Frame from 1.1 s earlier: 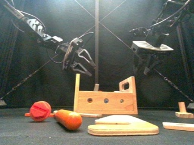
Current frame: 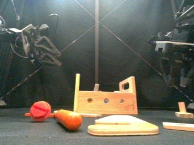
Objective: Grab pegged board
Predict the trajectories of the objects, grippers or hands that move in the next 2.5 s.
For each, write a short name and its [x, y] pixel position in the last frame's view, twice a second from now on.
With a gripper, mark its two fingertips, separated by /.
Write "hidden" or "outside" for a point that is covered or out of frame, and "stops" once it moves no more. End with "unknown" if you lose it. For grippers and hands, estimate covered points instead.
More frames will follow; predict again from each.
left gripper: [60, 55]/[61, 64] [51, 64]/[51, 73] [47, 71]/[47, 80] [46, 74]/[45, 82] stops
right gripper: [170, 87]/[183, 87] [171, 88]/[186, 88] [175, 94]/[191, 94] [174, 103]/[192, 102] [173, 112]/[192, 109] [175, 116]/[190, 113]

